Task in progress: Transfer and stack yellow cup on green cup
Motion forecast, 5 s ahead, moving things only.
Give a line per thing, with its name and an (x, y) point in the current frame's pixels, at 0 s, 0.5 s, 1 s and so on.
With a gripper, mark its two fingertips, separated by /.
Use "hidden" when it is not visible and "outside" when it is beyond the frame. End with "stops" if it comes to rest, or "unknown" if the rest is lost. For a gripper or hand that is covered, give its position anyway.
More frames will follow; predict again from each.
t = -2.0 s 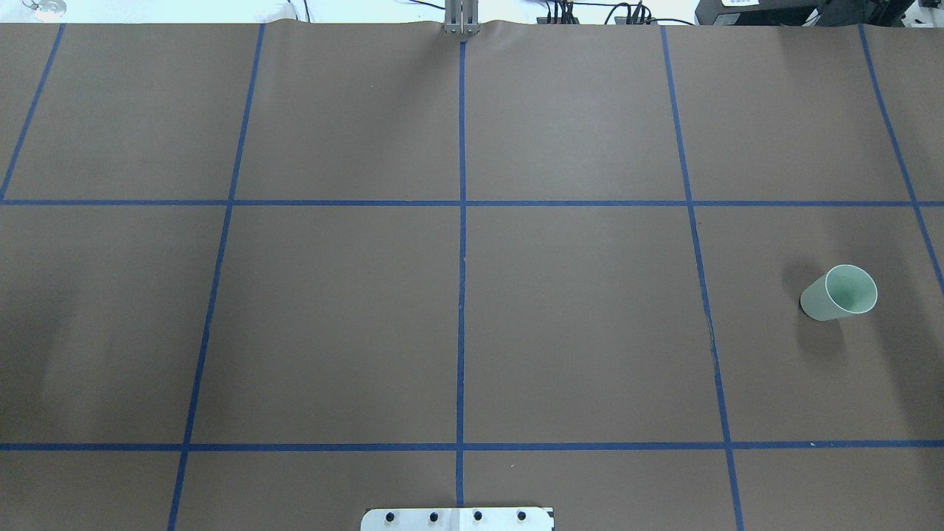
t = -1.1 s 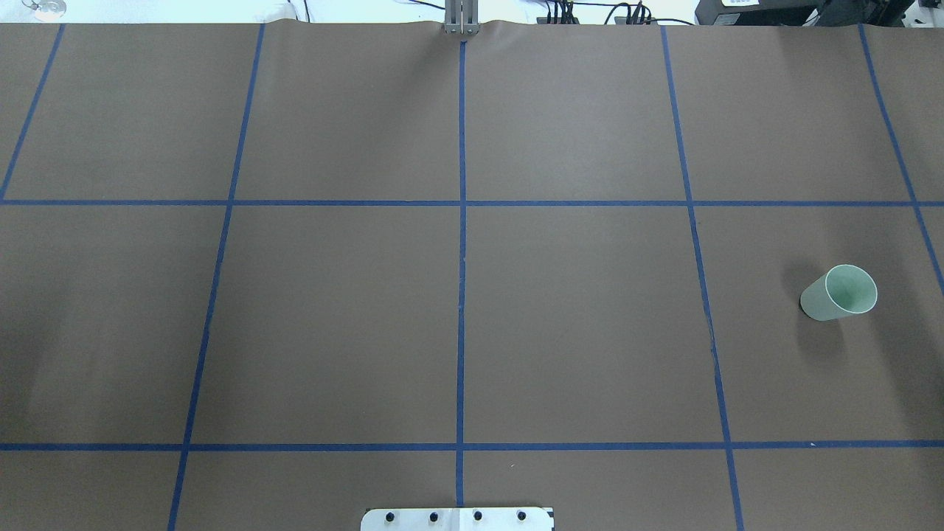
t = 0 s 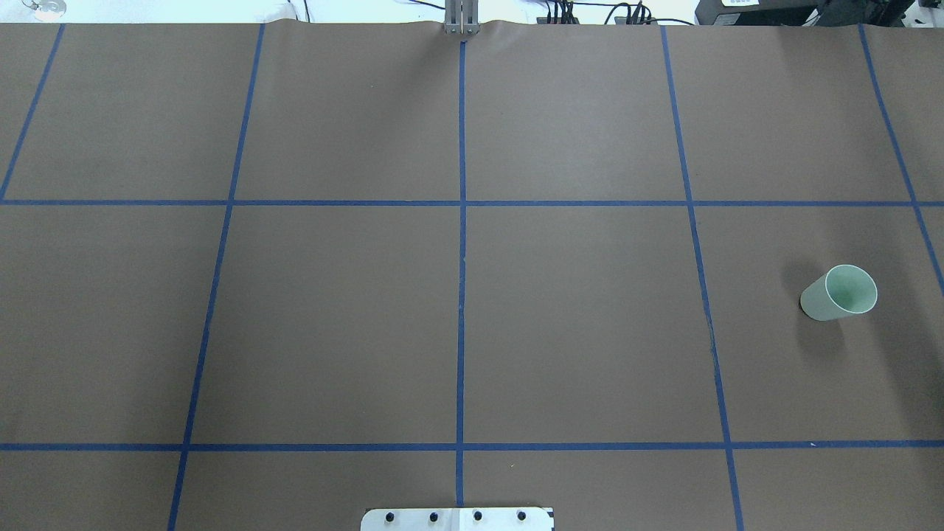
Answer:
yellow cup: hidden hidden hidden hidden hidden hidden (92, 89) (217, 150) (317, 198) (348, 205) (353, 208)
robot's left gripper: outside outside outside outside outside outside (128, 82)/(132, 123) (273, 149)/(277, 193) (341, 182)/(344, 231) (368, 187)/(371, 235) (373, 192)/(377, 239)
robot's right gripper: outside outside outside outside outside outside (867, 114)/(907, 103) (665, 103)/(714, 104) (511, 126)/(573, 134) (389, 174)/(465, 181) (357, 181)/(433, 192)

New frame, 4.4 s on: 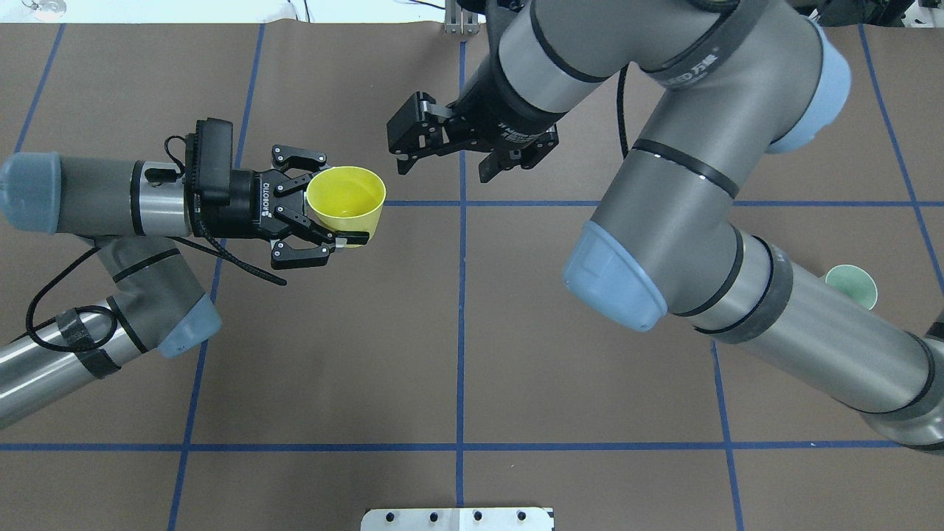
yellow cup: (347, 205) (352, 208) (355, 212) (359, 218) (360, 221) (360, 222) (359, 223) (357, 224) (356, 226) (363, 225) (391, 218)
robot's left gripper: (366, 188)/(369, 236) (371, 190)/(375, 237) (379, 200)/(383, 247) (380, 202)/(384, 249) (380, 203)/(384, 250) (379, 205)/(382, 252) (378, 205)/(381, 253) (377, 206)/(381, 253) (378, 205)/(381, 253) (375, 202)/(378, 266) (373, 207)/(376, 272)
robot's right gripper: (405, 165)/(479, 173) (358, 181)/(434, 192) (363, 181)/(435, 193) (369, 188)/(433, 198) (373, 198)/(433, 206) (385, 207)/(411, 210) (384, 209)/(409, 211) (380, 216)/(410, 217) (389, 218)/(393, 219) (392, 218)/(395, 218) (419, 208)/(422, 208)

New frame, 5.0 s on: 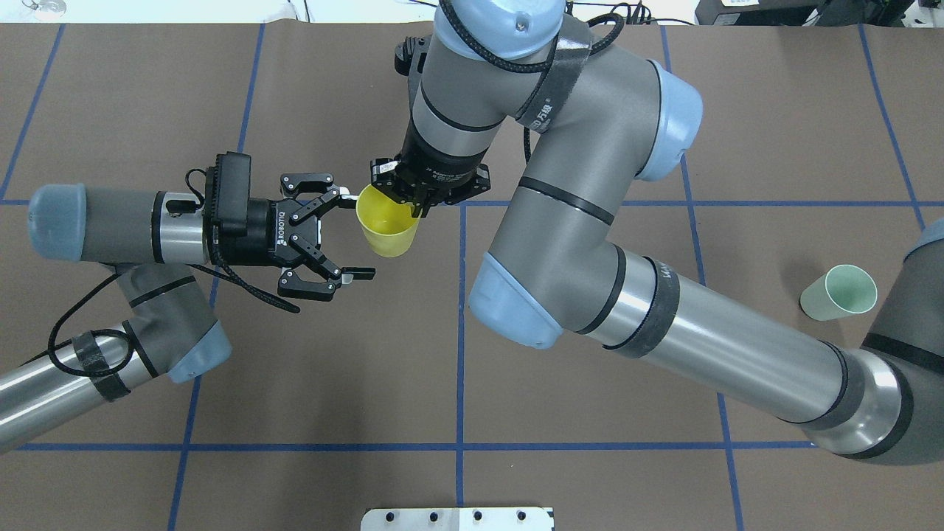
yellow cup: (388, 220) (460, 173) (518, 141) (557, 127) (574, 130) (595, 121) (653, 113) (716, 105) (779, 98) (843, 140) (885, 206)
robot's left gripper: (373, 207)/(376, 272) (369, 198)/(373, 262) (355, 178)/(364, 239) (331, 173)/(343, 231) (319, 178)/(330, 236) (276, 141)/(293, 196) (167, 113)/(191, 157) (39, 93)/(75, 124) outside outside outside
robot's right gripper: (417, 209)/(420, 209) (486, 169)/(489, 169) (548, 139)/(551, 139) (585, 129)/(588, 130) (602, 133)/(605, 133) (620, 126)/(623, 126) (661, 100)/(664, 101) (723, 92)/(726, 92) (800, 89)/(803, 88) (871, 124)/(873, 123) (909, 206)/(911, 206)

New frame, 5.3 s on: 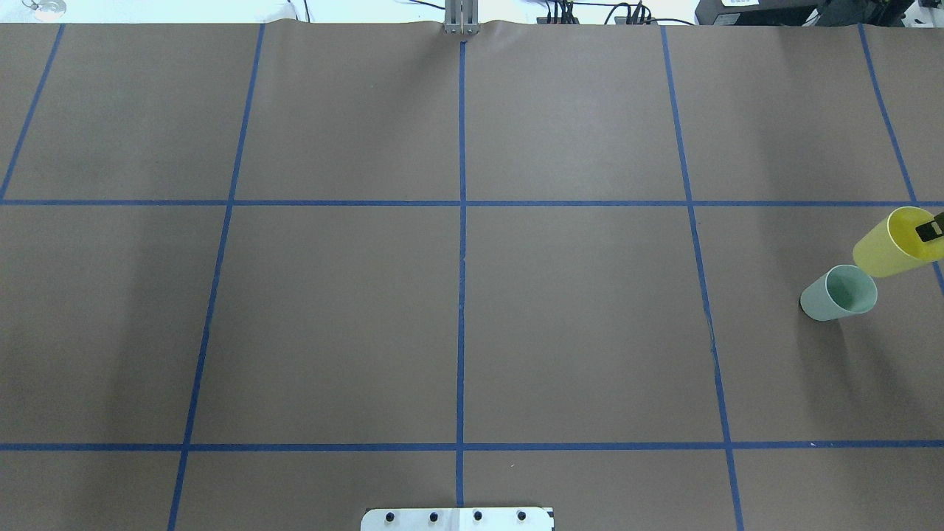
yellow cup: (898, 242) (889, 250) (879, 258) (870, 266) (872, 270) (874, 276) (870, 281) (860, 285) (851, 288) stops
robot's right gripper: (919, 233)/(921, 233) (917, 242)/(919, 242) (907, 248)/(908, 248) (889, 262)/(890, 261) (890, 265)/(892, 265) (896, 272)/(897, 271) (887, 276)/(894, 274) (873, 271)/(916, 261) outside outside outside

